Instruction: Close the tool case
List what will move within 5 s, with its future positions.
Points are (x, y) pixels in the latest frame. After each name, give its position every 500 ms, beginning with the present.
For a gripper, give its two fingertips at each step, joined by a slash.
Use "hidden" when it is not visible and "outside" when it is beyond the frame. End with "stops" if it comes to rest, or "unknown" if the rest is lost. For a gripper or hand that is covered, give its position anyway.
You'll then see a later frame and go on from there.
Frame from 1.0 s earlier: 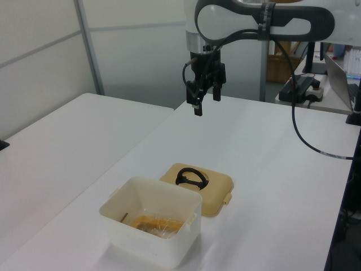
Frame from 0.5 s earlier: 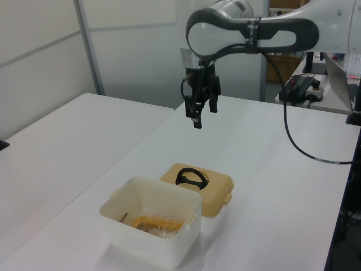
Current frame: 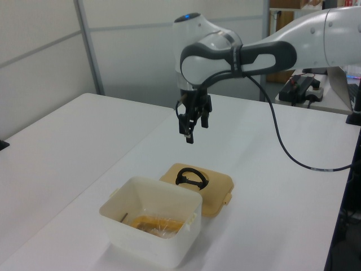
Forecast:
tan lid with black handle: (195, 189) (195, 189) (195, 189) (193, 187) (198, 168) (201, 151) (182, 165) (162, 187) (151, 203) stops
gripper: (205, 128)/(191, 142) (203, 160)/(191, 175) (198, 171)/(190, 182) (192, 171)/(190, 173) (192, 153)/(190, 155) (205, 119)/(203, 120) (176, 148)/(175, 150) (159, 164)/(157, 166) (147, 181)/(145, 183) stops

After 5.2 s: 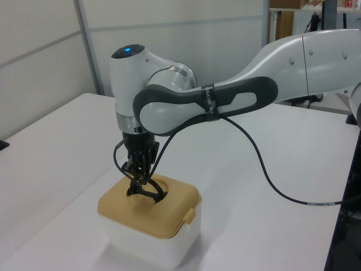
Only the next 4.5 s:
gripper: (145, 181)/(143, 183) (147, 178)/(145, 180) (148, 179)/(146, 182) (157, 170)/(145, 184) (194, 117)/(177, 133) (221, 97)/(205, 111) (230, 101)/(215, 115) stops

